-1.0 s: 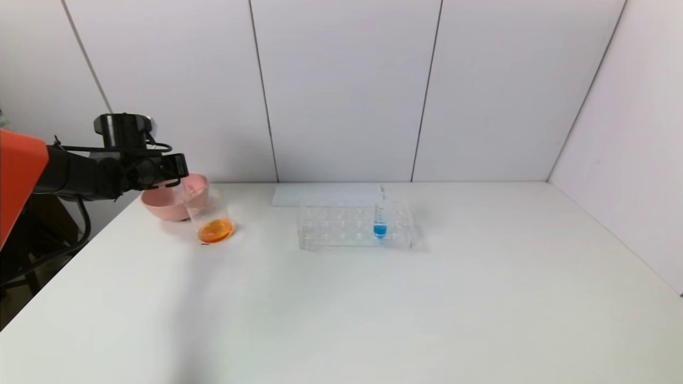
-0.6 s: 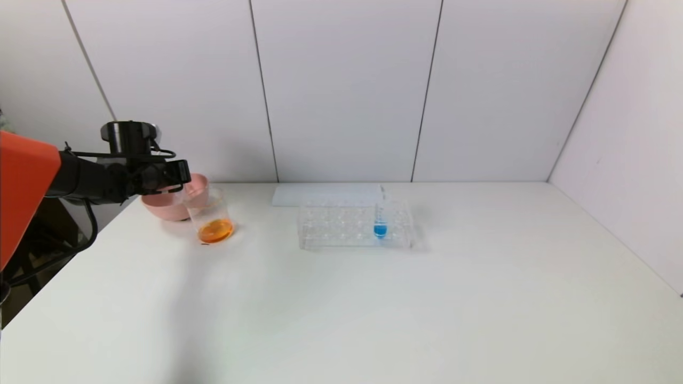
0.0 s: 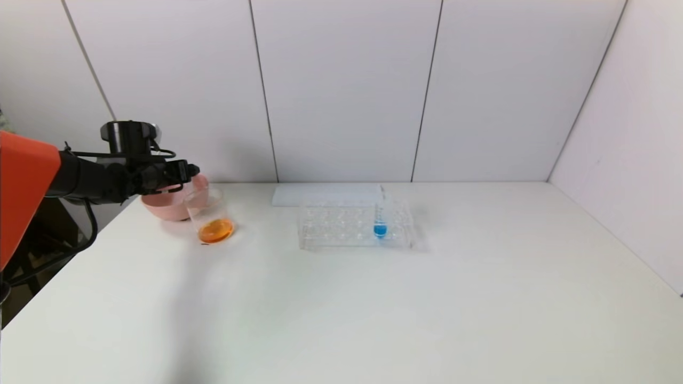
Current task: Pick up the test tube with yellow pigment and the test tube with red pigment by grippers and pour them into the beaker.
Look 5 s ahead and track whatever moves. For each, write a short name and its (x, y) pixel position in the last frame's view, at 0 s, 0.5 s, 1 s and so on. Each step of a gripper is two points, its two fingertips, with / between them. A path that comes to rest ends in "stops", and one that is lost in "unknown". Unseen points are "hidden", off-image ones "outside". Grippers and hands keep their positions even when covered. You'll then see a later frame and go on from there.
robot's left gripper: (159, 176)/(195, 170) (144, 163)/(187, 156) (86, 134)/(146, 130) outside/(54, 137) outside outside outside outside outside outside outside

